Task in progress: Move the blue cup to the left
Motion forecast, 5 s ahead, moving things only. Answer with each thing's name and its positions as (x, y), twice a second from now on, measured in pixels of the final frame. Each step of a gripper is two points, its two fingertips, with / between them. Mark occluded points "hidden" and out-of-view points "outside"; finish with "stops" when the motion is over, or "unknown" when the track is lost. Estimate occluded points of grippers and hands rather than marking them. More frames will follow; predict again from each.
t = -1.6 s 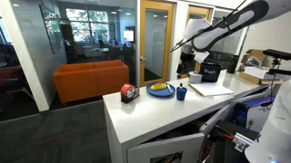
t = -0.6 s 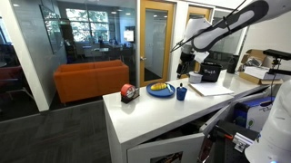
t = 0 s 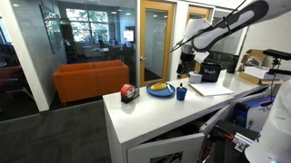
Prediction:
gripper: (185, 72)/(179, 77) (185, 72)/(179, 77) (182, 71)/(177, 76) (183, 73)/(177, 78) (181, 78)/(176, 83) (184, 84)/(179, 90) (186, 87)/(181, 92) (183, 89)/(179, 95) (180, 90)/(177, 96) stops

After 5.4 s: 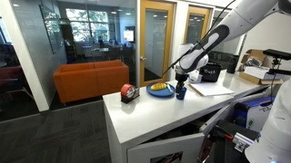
blue cup: (181, 93) (179, 91) (180, 82) (182, 75) (178, 76) (174, 83) (167, 92) (161, 101) (161, 105) (161, 108) (160, 111)
gripper: (179, 94)/(178, 97) (178, 96)/(178, 96) (178, 84)/(178, 84) (182, 77)/(182, 77) (178, 78)/(177, 78) (175, 84)/(175, 85) (166, 95)/(166, 96) (161, 104)/(161, 105) (161, 108)/(161, 109) (159, 116)/(159, 117) (159, 116)/(159, 117)

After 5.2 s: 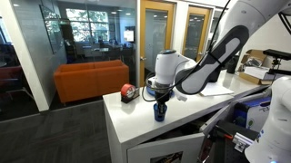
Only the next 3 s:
blue cup: (160, 112) (160, 112) (160, 111) (159, 109) stops
gripper: (159, 116)/(159, 117) (161, 116)/(161, 120) (162, 112)/(162, 122) (155, 81)/(152, 89) (158, 71)/(152, 79) (164, 69)/(156, 75) (164, 69)/(156, 75)

